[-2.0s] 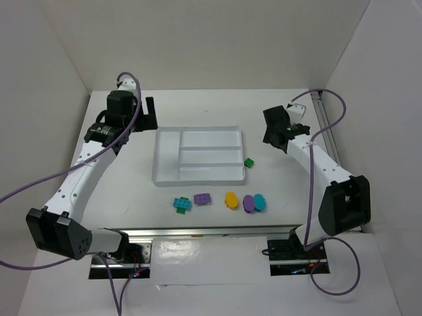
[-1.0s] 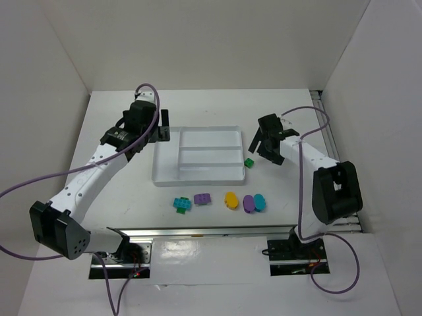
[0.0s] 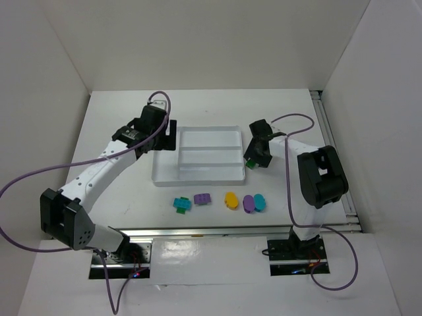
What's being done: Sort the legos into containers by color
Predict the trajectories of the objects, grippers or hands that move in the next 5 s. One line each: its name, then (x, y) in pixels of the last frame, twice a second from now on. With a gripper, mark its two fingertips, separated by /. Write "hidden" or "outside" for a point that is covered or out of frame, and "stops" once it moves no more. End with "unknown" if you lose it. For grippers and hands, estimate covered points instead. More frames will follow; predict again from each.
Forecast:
small green square brick: (251, 164) (254, 166) (254, 166) hidden (222, 140) (217, 139) stops
robot's left gripper: (148, 142)/(171, 143) (149, 143)/(172, 145) (142, 145)/(166, 146) (133, 146)/(155, 142) (150, 185)/(173, 182) (161, 200)/(183, 199) (164, 202)/(183, 192) (170, 203)/(189, 190) (173, 207)/(188, 193) stops
robot's right gripper: (248, 160)/(259, 165) (251, 162)/(263, 169) (254, 163)/(260, 166) (240, 129)/(248, 131) (219, 137)/(227, 139) (214, 130)/(231, 135) (246, 135)/(265, 142) (247, 145)/(266, 150) (247, 155)/(266, 160) stops

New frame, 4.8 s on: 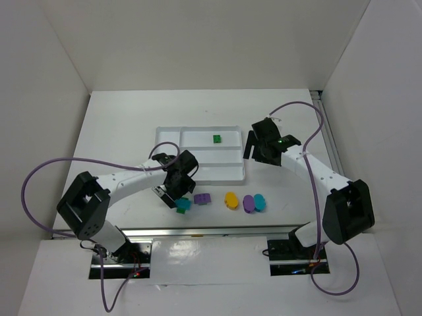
teal rectangular brick: (182, 203) (182, 203) (183, 203) (185, 203) (192, 180) (202, 160) (207, 154) (208, 153) (208, 154) (204, 153) (189, 150)
long green brick: (182, 206) (182, 206) (183, 205) (184, 205) (193, 179) (205, 160) (210, 153) (211, 152) (212, 154) (200, 167) (193, 174)
robot's left gripper: (176, 205)/(190, 192) (174, 208)/(189, 192) (176, 207)/(190, 194) (178, 206)/(187, 197) (181, 193)/(188, 188) (199, 152)/(208, 152) (203, 150)/(211, 150) (204, 150)/(212, 150) (205, 152)/(213, 152) (205, 152)/(212, 152) (185, 148)/(193, 146)
robot's right gripper: (249, 156)/(268, 160) (248, 156)/(267, 160) (248, 157)/(267, 161) (248, 158)/(267, 161) (246, 158)/(265, 161) (227, 149)/(241, 151) (219, 150)/(228, 150) (215, 153)/(221, 153) (216, 153)/(218, 153) (218, 156)/(218, 156) (229, 155)/(229, 155)

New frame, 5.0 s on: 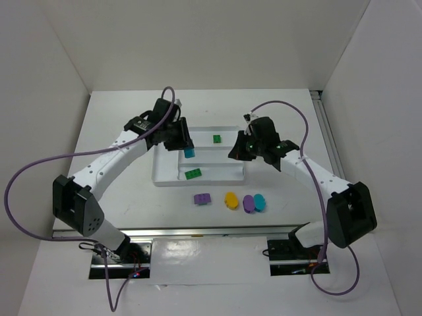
small green square brick: (217, 139) hidden hidden hidden (217, 139) (221, 137) (215, 163) (215, 171) stops
teal rectangular brick: (189, 149) (165, 143) (159, 144) (157, 145) (156, 147) (156, 149) (158, 150) (164, 156) stops
robot's left gripper: (185, 148)/(193, 146) (162, 143)/(170, 140) (152, 143)/(161, 139) (150, 144)/(158, 140) (150, 145)/(158, 141) (150, 147)/(158, 143) (151, 148)/(160, 145) (160, 154)/(168, 152) (159, 151)/(167, 149) (155, 147)/(176, 145) (158, 144)/(181, 141)
robot's right gripper: (229, 155)/(229, 155) (206, 160)/(215, 159) (197, 157)/(212, 156) (204, 137)/(221, 137) (211, 139)/(223, 139) (219, 136)/(225, 136) (212, 164)/(219, 163) (206, 169)/(220, 167) (218, 156)/(234, 156) (239, 182)/(256, 183) (224, 201)/(242, 195)

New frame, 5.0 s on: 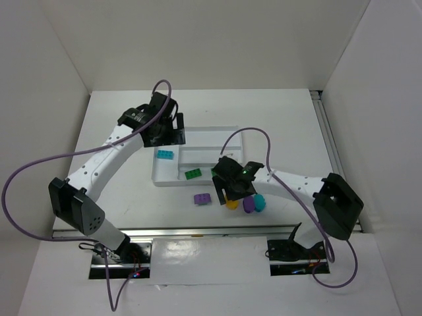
yellow oval brick: (231, 200) (230, 201) (227, 177) (217, 145) (210, 135) stops
robot's left gripper: (158, 144)/(181, 142) (159, 148)/(182, 146) (158, 147)/(181, 145) (148, 147)/(171, 143) (149, 153)/(172, 149) (150, 154)/(173, 150) (153, 155)/(176, 151) (141, 162)/(164, 157) (132, 155)/(155, 147) (131, 155)/(155, 147) (144, 156)/(168, 152)
robot's right gripper: (223, 201)/(241, 195) (222, 200)/(234, 196) (220, 179)/(230, 176) (209, 132)/(219, 132) (205, 132)/(214, 131) (200, 131)/(217, 131) (236, 167)/(254, 168) (207, 205)/(222, 195) (198, 203)/(209, 190) (199, 201)/(205, 193) (199, 192)/(205, 186)

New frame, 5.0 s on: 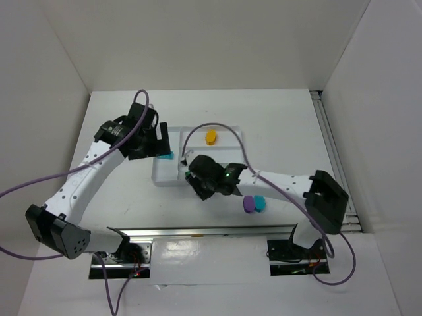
purple rectangular brick: hidden (227, 153) (222, 153) (222, 153) (222, 153) (222, 153) (239, 144) (234, 148) (225, 151) (215, 154) (208, 155)
small green square brick: hidden (221, 155) (216, 154) (216, 154) (216, 154) (216, 155) (210, 147) (184, 154) (176, 156) (170, 157) (167, 158)
robot's left gripper: (145, 156)/(168, 152) (187, 156)/(200, 159) (207, 152)/(214, 157) (214, 149)/(216, 156) (217, 150)/(218, 155) (219, 154)/(220, 155) (212, 146)/(214, 147) (181, 154)/(187, 153) (163, 153)/(171, 152) (162, 157)/(170, 155) (162, 158)/(169, 156)
robot's right gripper: (199, 192)/(205, 186) (223, 152)/(229, 151) (220, 149)/(223, 149) (220, 150)/(223, 150) (220, 149)/(223, 149) (220, 150)/(223, 150) (236, 142)/(241, 143) (231, 143)/(239, 144) (210, 146)/(217, 145) (208, 155)/(215, 152) (205, 155)/(211, 151)

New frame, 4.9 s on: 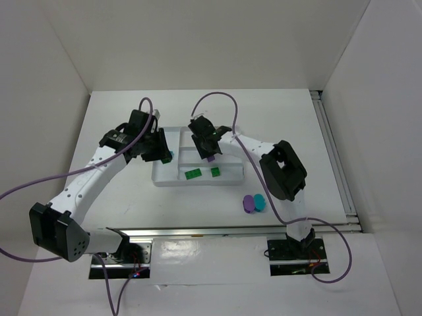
small green square brick: (167, 158) (169, 160) (173, 162) (195, 167) (217, 173) (229, 173) stops
purple oval brick: (249, 203) (249, 203) (249, 203) (249, 203) (249, 203) (248, 204) (248, 204) (236, 203) (232, 203) stops
teal oval brick: (259, 202) (259, 202) (259, 202) (259, 202) (259, 202) (259, 202) (258, 203) (246, 200) (243, 201) stops
robot's left gripper: (162, 157)/(169, 156) (162, 158)/(169, 157) (169, 161)/(177, 160) (221, 164)/(228, 165) (222, 169)/(229, 170) (214, 166)/(230, 169) (206, 148)/(223, 150) (200, 153)/(218, 156) (197, 157)/(214, 160) (195, 159)/(212, 162) (193, 160)/(210, 164)
robot's right gripper: (205, 154)/(211, 151) (201, 153)/(212, 148) (215, 147)/(230, 143) (264, 145)/(284, 151) (262, 176)/(281, 183) (250, 190)/(269, 196) (245, 200)/(264, 206) (234, 198)/(252, 201) (234, 192)/(250, 202) (235, 195)/(250, 209) (235, 189)/(248, 206)

